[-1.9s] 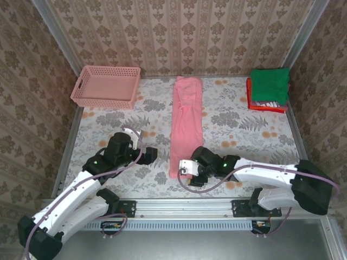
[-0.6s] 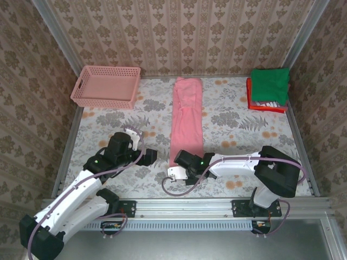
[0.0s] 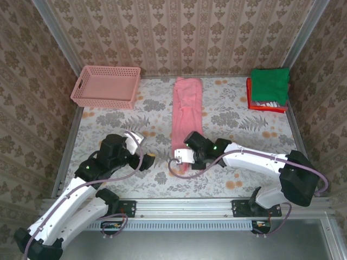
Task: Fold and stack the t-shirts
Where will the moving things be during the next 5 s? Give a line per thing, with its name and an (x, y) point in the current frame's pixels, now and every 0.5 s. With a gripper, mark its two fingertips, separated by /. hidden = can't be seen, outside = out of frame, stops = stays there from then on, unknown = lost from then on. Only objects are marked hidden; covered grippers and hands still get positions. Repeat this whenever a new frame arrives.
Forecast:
pink t-shirt: (188, 124) (188, 116) (187, 113) (187, 112) (187, 111) (187, 111) (187, 111) (187, 111) (187, 111) (189, 118) (194, 132)
robot's left gripper: (137, 143)/(153, 155) (139, 143)/(153, 159) (141, 144)/(154, 160) (143, 144)/(156, 161) (144, 143)/(156, 160) (146, 143)/(158, 160) (146, 143)/(158, 160) (148, 142)/(160, 158) (148, 141)/(161, 156) (147, 138)/(161, 152) (148, 138)/(162, 151)
robot's right gripper: (190, 159)/(190, 159) (188, 135)/(188, 135) (184, 121)/(184, 121) (183, 116)/(183, 116) (185, 115)/(185, 115) (185, 115)/(185, 115) (183, 117)/(186, 107) (185, 113)/(194, 108) (181, 120)/(189, 120) (186, 130)/(193, 130) (188, 145)/(198, 143)

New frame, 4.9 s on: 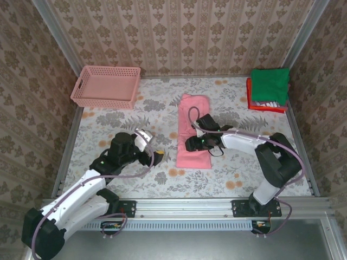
pink t-shirt: (194, 132) (194, 132) (194, 132) (194, 134) (196, 138) (197, 141) (197, 142) (198, 141) (198, 140) (198, 134) (198, 130)
robot's left gripper: (148, 138)/(162, 151) (143, 137)/(158, 150) (141, 138)/(156, 151) (140, 138)/(156, 151) (144, 140)/(160, 143) (165, 133)/(173, 130) (178, 131)/(181, 130) (182, 131)/(182, 131) stops
robot's right gripper: (188, 147)/(197, 146) (185, 161)/(188, 148) (191, 171)/(191, 163) (192, 165)/(192, 165) (195, 171)/(195, 171) (200, 173)/(200, 173) (200, 173)/(200, 173) (202, 175)/(202, 175) (201, 162)/(201, 162) (200, 136)/(200, 136) (199, 116)/(199, 116)

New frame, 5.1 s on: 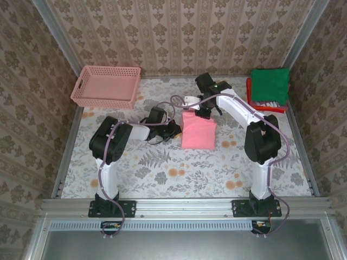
pink t-shirt: (198, 129) (198, 127) (198, 127) (198, 127) (198, 127) (198, 127) (197, 127) (197, 128) (223, 116) (241, 99) (248, 79)
robot's left gripper: (182, 133)/(182, 133) (182, 133)/(182, 133) (182, 133)/(182, 133) (173, 135)/(181, 130) (182, 126)/(190, 123) (184, 129)/(184, 129) (184, 129)/(184, 129) (180, 129)/(191, 126) (167, 131)/(183, 127) (169, 131)/(186, 131) (169, 131)/(186, 131)
robot's right gripper: (198, 113)/(198, 113) (196, 109)/(196, 109) (194, 108)/(205, 95) (212, 114)/(227, 117) (207, 120)/(220, 127) (204, 121)/(214, 128) (195, 123)/(203, 127) (198, 127)/(198, 127) (221, 116)/(222, 116) (244, 95)/(245, 95) (248, 76)/(249, 76)

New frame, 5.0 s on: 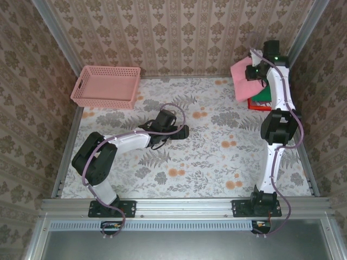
pink t-shirt: (248, 79) (268, 72) (263, 73) (265, 76) (266, 79) (267, 81) (267, 81) stops
robot's right gripper: (248, 75)/(249, 75) (268, 68)/(269, 68) (264, 69)/(265, 69) (261, 77)/(262, 77) (268, 76)/(269, 76) (270, 78)/(271, 78) (266, 80)/(284, 76) (263, 77)/(282, 74) (263, 80)/(281, 80) (260, 85)/(278, 85) (262, 84)/(278, 86)

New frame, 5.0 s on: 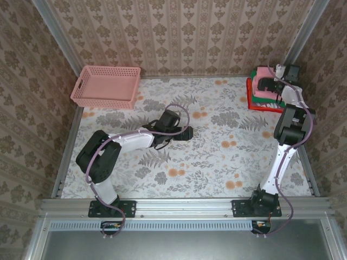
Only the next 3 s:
robot's left gripper: (173, 132)/(190, 133) (173, 133)/(190, 133) (170, 129)/(187, 130) (137, 120)/(157, 123) (105, 129)/(125, 129) (105, 126)/(124, 126) (105, 125)/(124, 124)
robot's right gripper: (262, 84)/(278, 86) (265, 81)/(283, 83) (263, 90)/(281, 93) (252, 91)/(273, 91) (235, 123)/(254, 123) (235, 120)/(253, 121) (234, 118)/(252, 119)

